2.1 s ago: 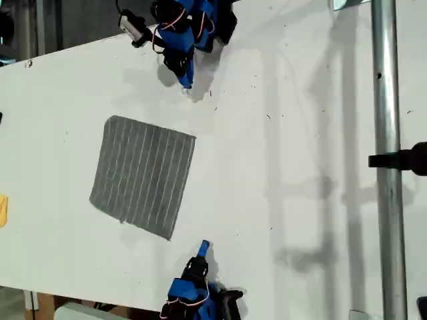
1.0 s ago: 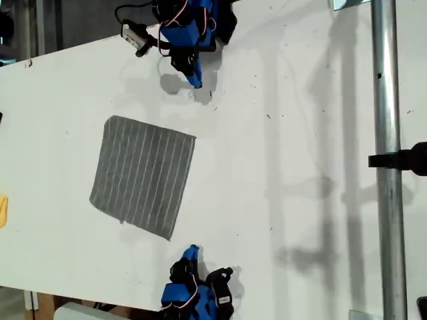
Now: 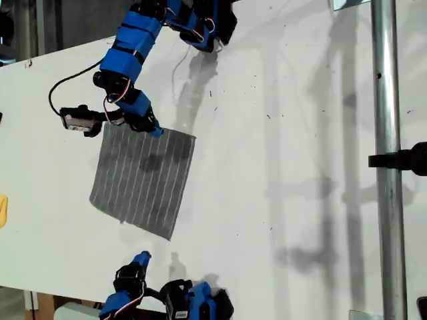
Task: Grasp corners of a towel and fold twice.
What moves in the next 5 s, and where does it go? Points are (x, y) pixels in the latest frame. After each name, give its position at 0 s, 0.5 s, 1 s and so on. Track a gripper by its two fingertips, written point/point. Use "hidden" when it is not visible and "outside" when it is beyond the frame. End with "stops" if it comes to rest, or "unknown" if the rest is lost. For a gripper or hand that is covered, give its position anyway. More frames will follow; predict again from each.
robot's left gripper: (146, 252)/(146, 252) (146, 252)/(146, 252) (149, 252)/(149, 252) (152, 252)/(152, 252) (153, 253)/(153, 253) (152, 253)/(152, 253) (154, 255)/(154, 255) (155, 256)/(155, 255) (148, 244)/(149, 227) (148, 236)/(150, 219) (161, 230)/(163, 213)
robot's right gripper: (155, 128)/(155, 128) (153, 125)/(163, 146) (167, 131)/(180, 149) (177, 130)/(187, 144) (176, 129)/(182, 139) (165, 126)/(176, 141) (175, 131)/(183, 143) (175, 134)/(175, 135) (176, 136)/(177, 136) stops

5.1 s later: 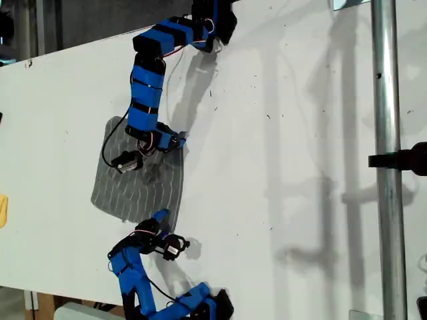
gray striped towel: (141, 173) (141, 173) (172, 170) (185, 165) (174, 160) (166, 157) (171, 158) (174, 157) stops
robot's left gripper: (165, 231)/(168, 215) (166, 227)/(166, 226) (195, 223)/(195, 223) (225, 227)/(225, 227) (159, 208)/(159, 207) (151, 206)/(151, 206) (164, 207)/(164, 206) (155, 228)/(158, 209) (175, 248)/(174, 240) (202, 241)/(202, 241) (202, 241)/(202, 241)
robot's right gripper: (178, 136)/(178, 137) (178, 135)/(178, 135) (203, 124)/(204, 124) (233, 118)/(233, 118) (172, 107)/(172, 107) (169, 103)/(169, 103) (186, 110)/(186, 110) (178, 84)/(182, 109) (197, 59)/(189, 86) (200, 58)/(190, 90) (190, 91)/(180, 117)

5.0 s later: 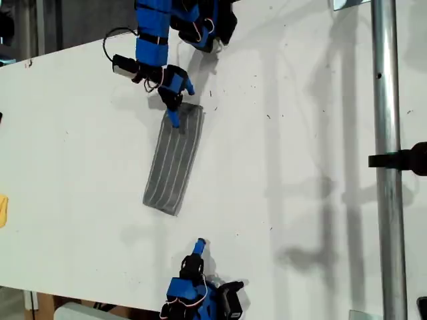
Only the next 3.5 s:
gray striped towel: (174, 157) (175, 154) (175, 151) (179, 140) (182, 142) (182, 153) stops
robot's right gripper: (190, 91)/(180, 117) (184, 103)/(175, 122) (169, 126)/(165, 135) (167, 94)/(167, 95) (173, 137)/(173, 137) (137, 163)/(133, 177) (169, 130)/(168, 131) (197, 83)/(197, 83)

